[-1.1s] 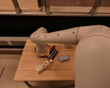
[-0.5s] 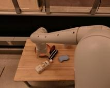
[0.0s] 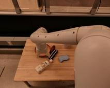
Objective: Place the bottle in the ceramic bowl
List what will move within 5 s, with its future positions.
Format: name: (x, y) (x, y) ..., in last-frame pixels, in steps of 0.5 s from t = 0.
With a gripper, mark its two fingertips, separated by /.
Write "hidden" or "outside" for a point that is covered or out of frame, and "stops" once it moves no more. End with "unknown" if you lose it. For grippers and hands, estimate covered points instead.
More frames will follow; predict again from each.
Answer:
white labeled bottle: (43, 66) (43, 66) (43, 66) (43, 66) (43, 66) (43, 66) (43, 66) (44, 67) (46, 65) (44, 62) (40, 54)
robot's right gripper: (39, 58)/(49, 57) (39, 58)/(49, 57) (39, 58)/(49, 57) (39, 63)/(49, 64) (39, 64)/(49, 65) (39, 66)/(49, 67) (38, 66)/(48, 66) (41, 68)/(46, 68) (46, 68)/(47, 68) (47, 63)/(48, 63) (41, 56)/(42, 56)

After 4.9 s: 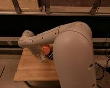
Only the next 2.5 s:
white labeled bottle: (40, 55) (40, 49) (41, 45) (41, 45) (41, 45) (41, 46)
robot's right gripper: (42, 57)/(43, 57) (41, 52)/(41, 51) (40, 46)/(41, 46) (40, 46)/(41, 45) (37, 49)/(43, 42) (36, 50)/(44, 41)

